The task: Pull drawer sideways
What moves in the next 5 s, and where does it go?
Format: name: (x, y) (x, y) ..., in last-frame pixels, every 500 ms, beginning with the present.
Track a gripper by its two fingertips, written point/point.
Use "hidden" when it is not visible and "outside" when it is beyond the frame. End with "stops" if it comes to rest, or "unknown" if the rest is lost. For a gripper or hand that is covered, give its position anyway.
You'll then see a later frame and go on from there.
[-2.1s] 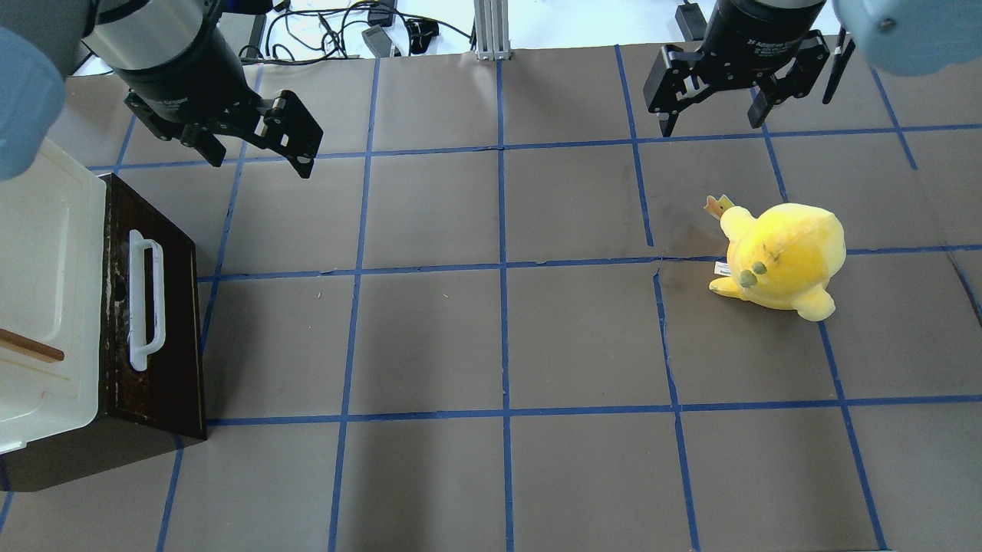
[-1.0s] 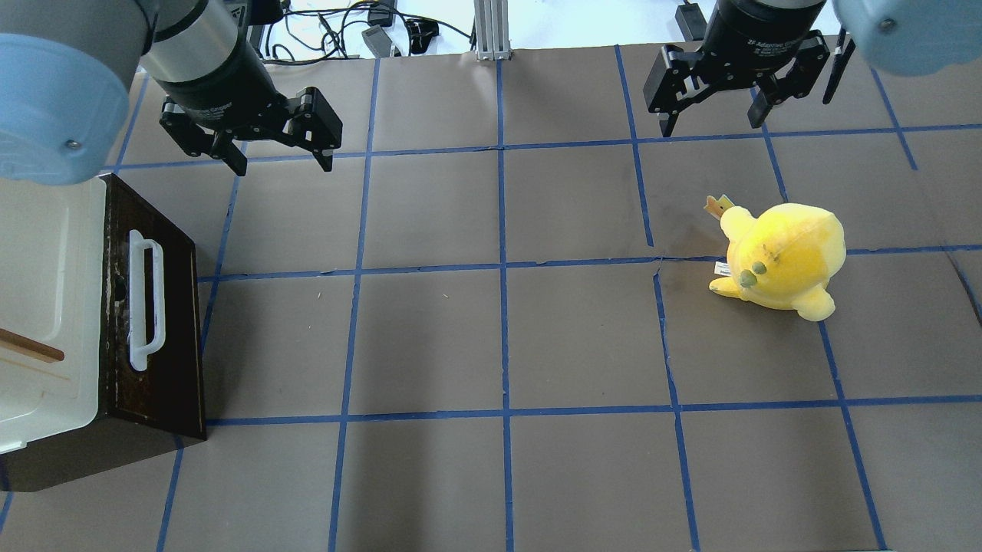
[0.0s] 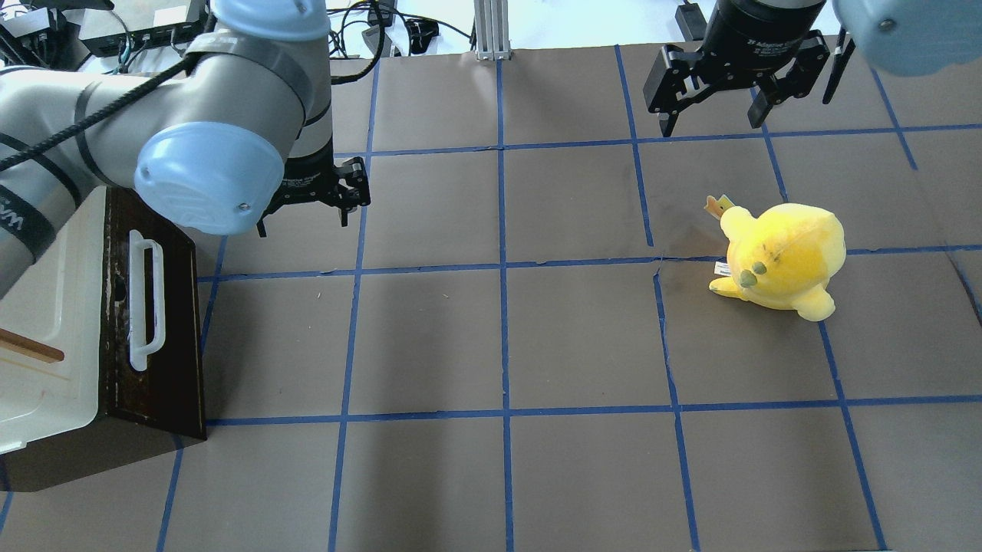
robot's left gripper: (268, 228)/(340, 219) (219, 248)/(288, 253) (192, 260)/(255, 275) (153, 257)/(213, 278) (145, 252)/(199, 277) (143, 259)/(192, 285) (135, 262)/(183, 287) (126, 269)/(172, 292) (123, 273)/(166, 294) (134, 268)/(176, 290) (136, 270)/(176, 291)

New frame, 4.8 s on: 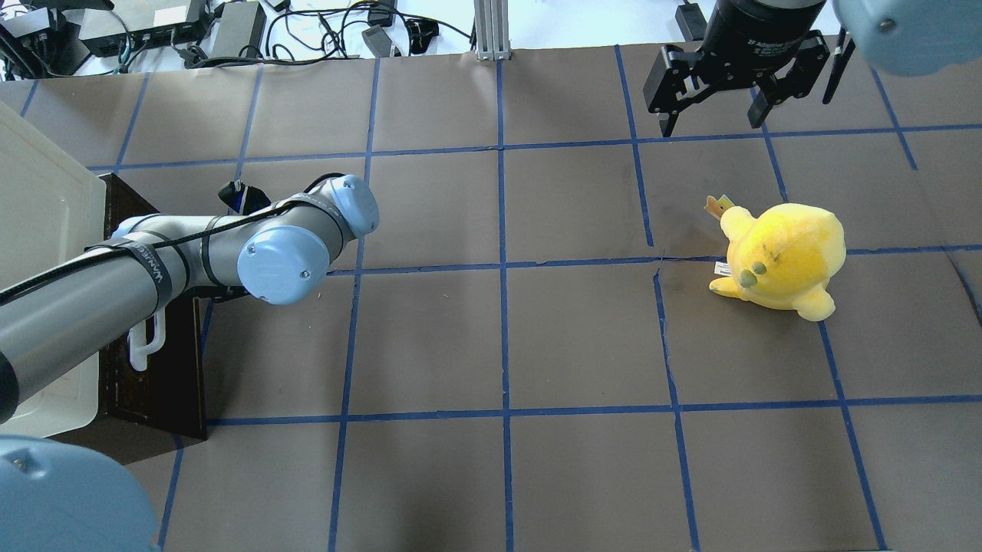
robot's left gripper: (136, 269)/(177, 291) (136, 271)/(174, 291) (138, 275)/(170, 291) (138, 280)/(162, 292) (135, 280)/(158, 291) (137, 280)/(159, 291) (139, 279)/(158, 289) (141, 280)/(155, 287) (144, 282)/(156, 288) (151, 280)/(163, 286) (170, 268)/(182, 274)

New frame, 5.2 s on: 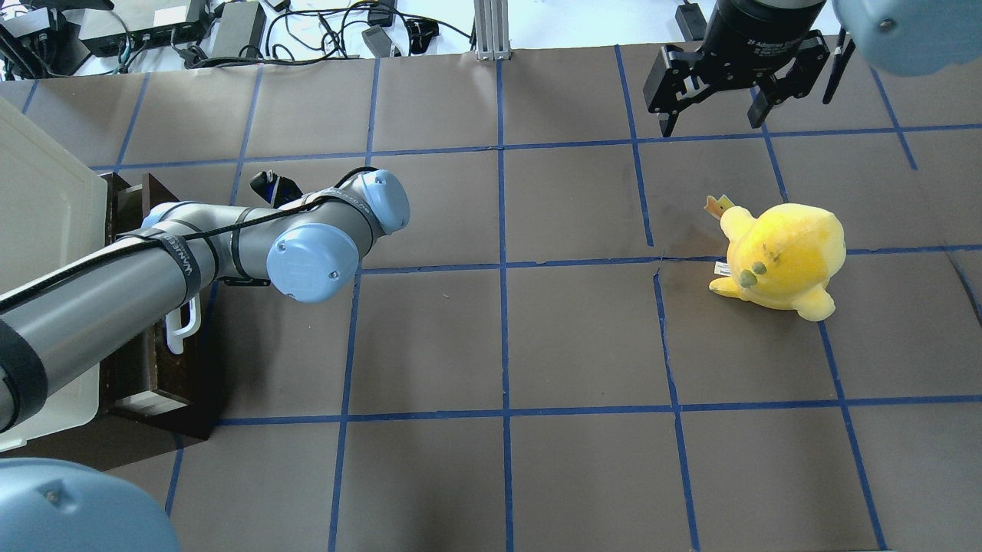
robot's left gripper: (179, 266)/(191, 272) (197, 268)/(208, 274) (210, 266)/(221, 272) (216, 265)/(227, 271) (221, 263)/(232, 270) (224, 263)/(235, 269) stops

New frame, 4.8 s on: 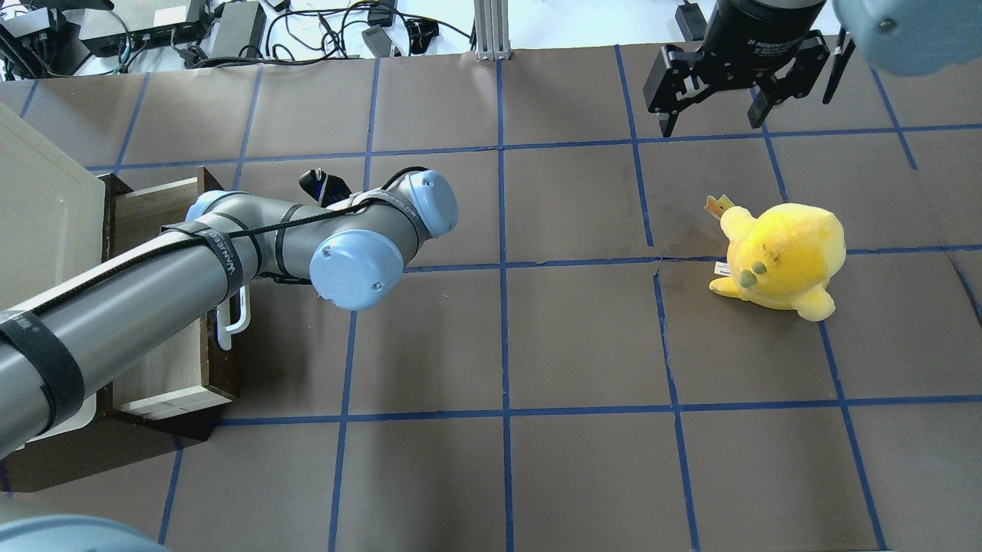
robot's left gripper: (229, 263)/(240, 269) (228, 263)/(239, 269) (228, 263)/(239, 269) (227, 263)/(238, 269) (226, 265)/(237, 272) (224, 265)/(237, 273) (219, 261)/(243, 275) (216, 257)/(247, 276) (221, 248)/(255, 268) (264, 235)/(304, 252) (289, 222)/(334, 231)

